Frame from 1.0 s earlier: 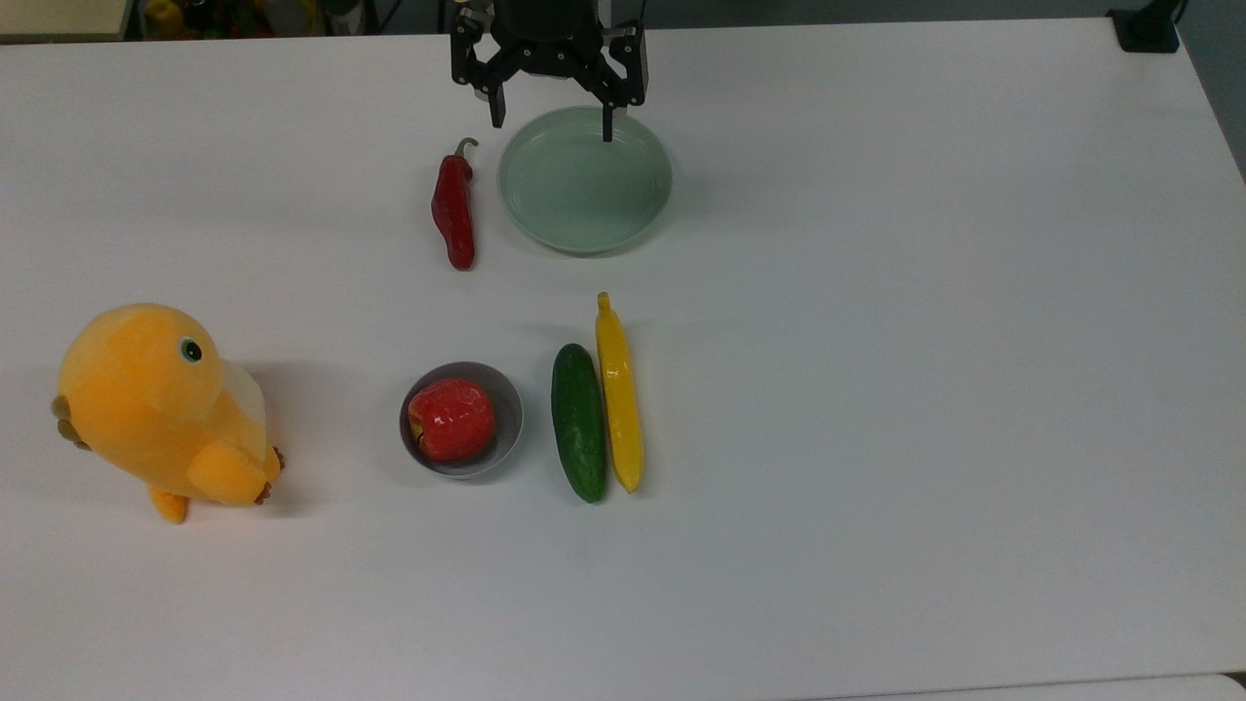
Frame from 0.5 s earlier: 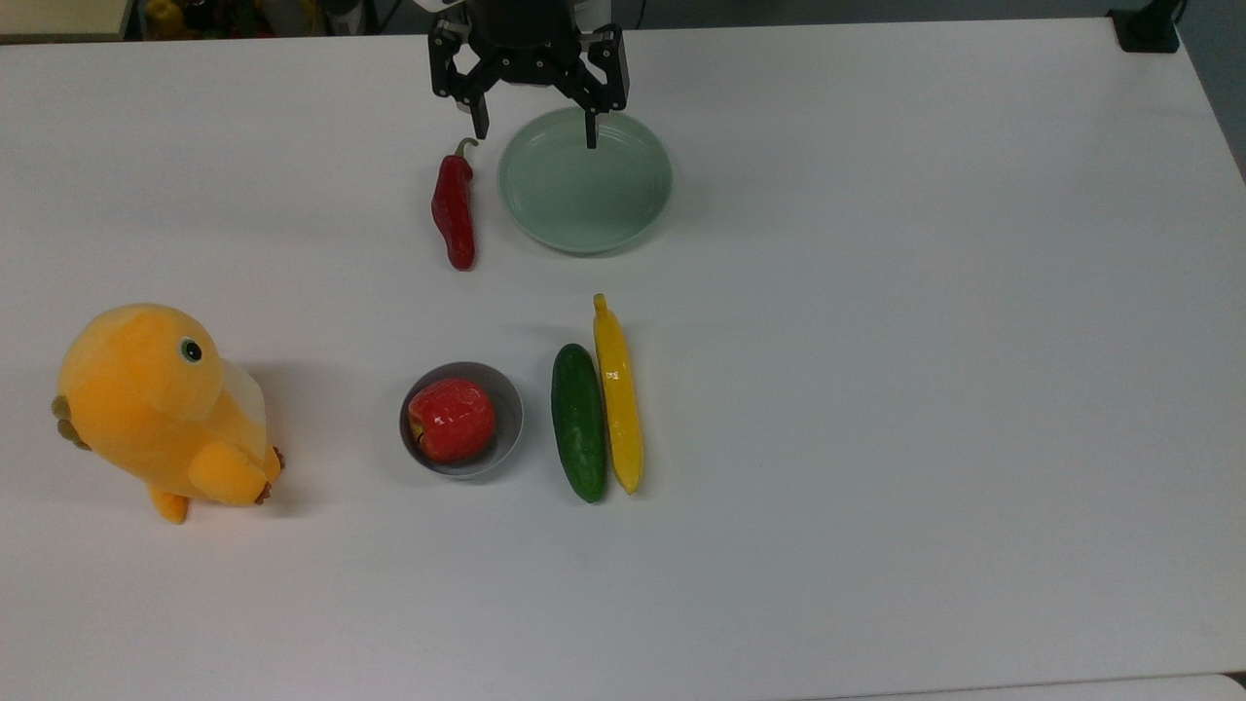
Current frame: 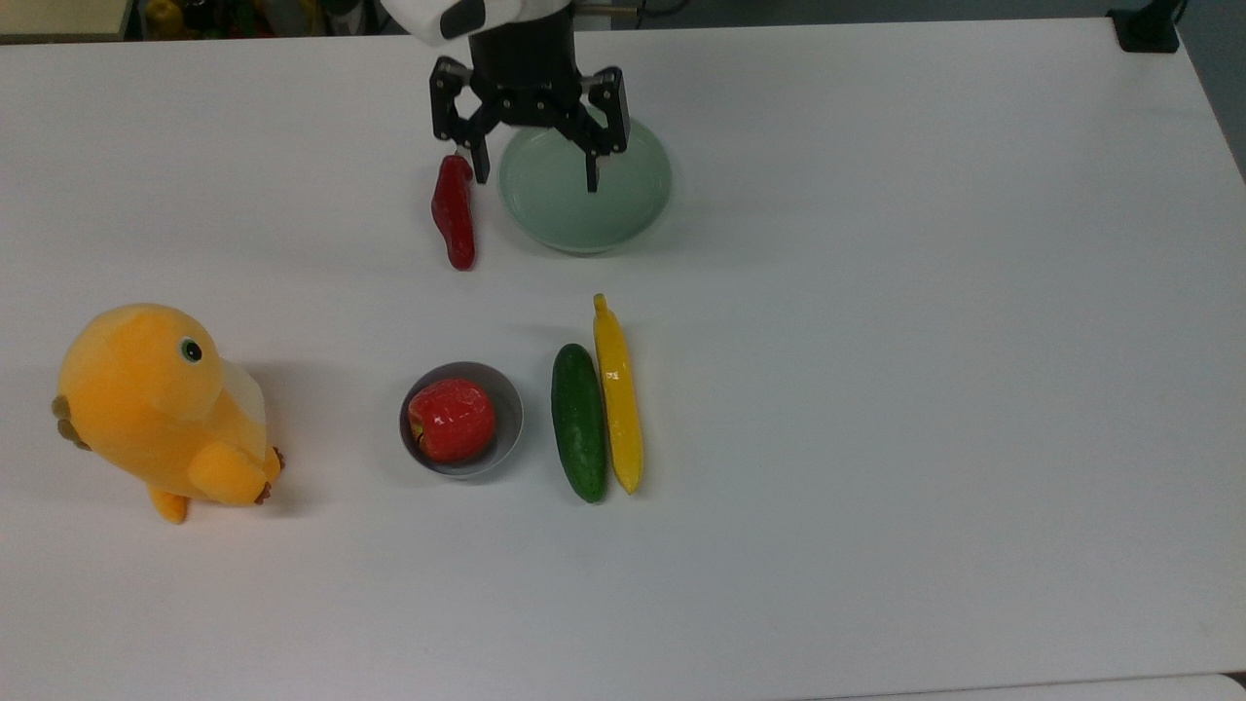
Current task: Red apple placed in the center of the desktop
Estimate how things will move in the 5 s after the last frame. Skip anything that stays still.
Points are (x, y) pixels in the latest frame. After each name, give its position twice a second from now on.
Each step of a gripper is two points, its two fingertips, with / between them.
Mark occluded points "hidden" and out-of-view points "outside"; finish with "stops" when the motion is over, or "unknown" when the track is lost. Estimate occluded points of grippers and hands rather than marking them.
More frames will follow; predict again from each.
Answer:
red apple: (452, 421) (452, 421) (452, 421) (452, 421) (449, 424) (447, 428) (449, 429) (453, 417) (466, 385) (559, 342) (683, 301)
gripper: (488, 178)/(588, 186) (435, 288)/(535, 293) (383, 350)/(480, 335) (390, 390)/(480, 370) (392, 408)/(480, 387) (408, 414)/(470, 398) (407, 415)/(469, 398) (402, 415)/(465, 400) (402, 370)/(468, 354) (497, 336)/(560, 314) (652, 288)/(710, 265)

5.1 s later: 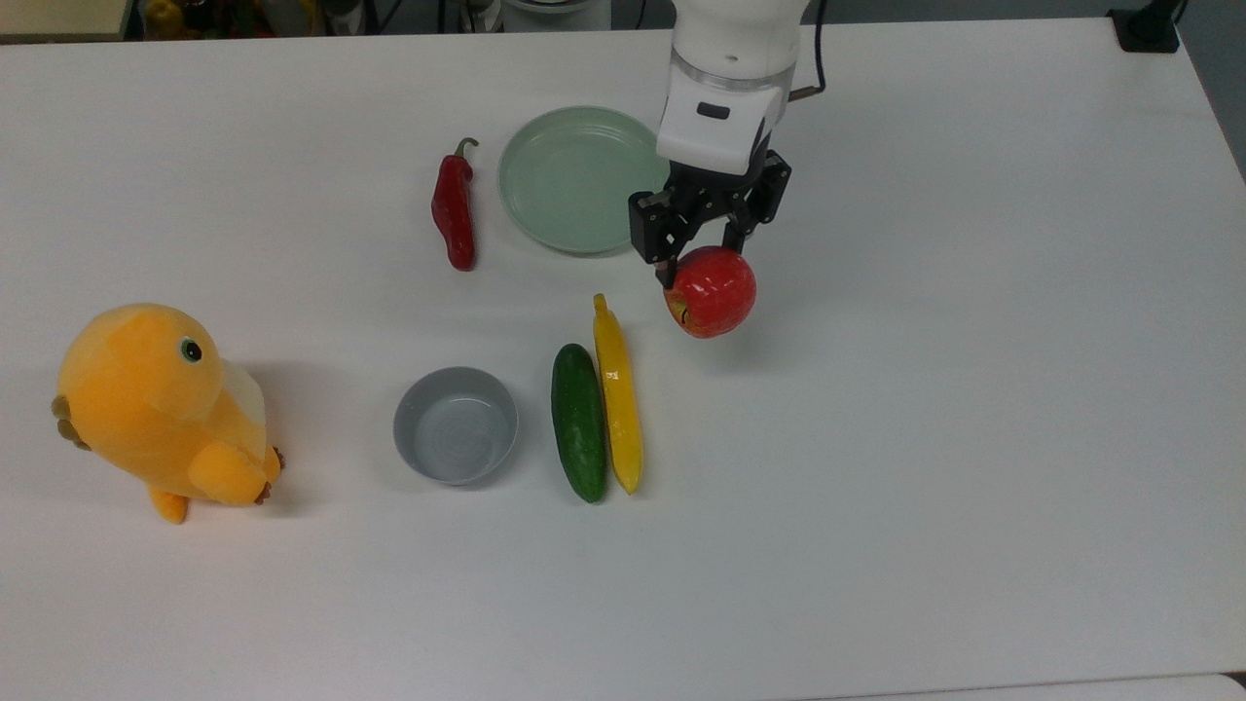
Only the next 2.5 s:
gripper: (669, 280)/(728, 259) (675, 265)/(735, 255) (679, 275)/(735, 265) (671, 272)/(750, 259) (641, 201)/(731, 206) (499, 150)/(595, 174)

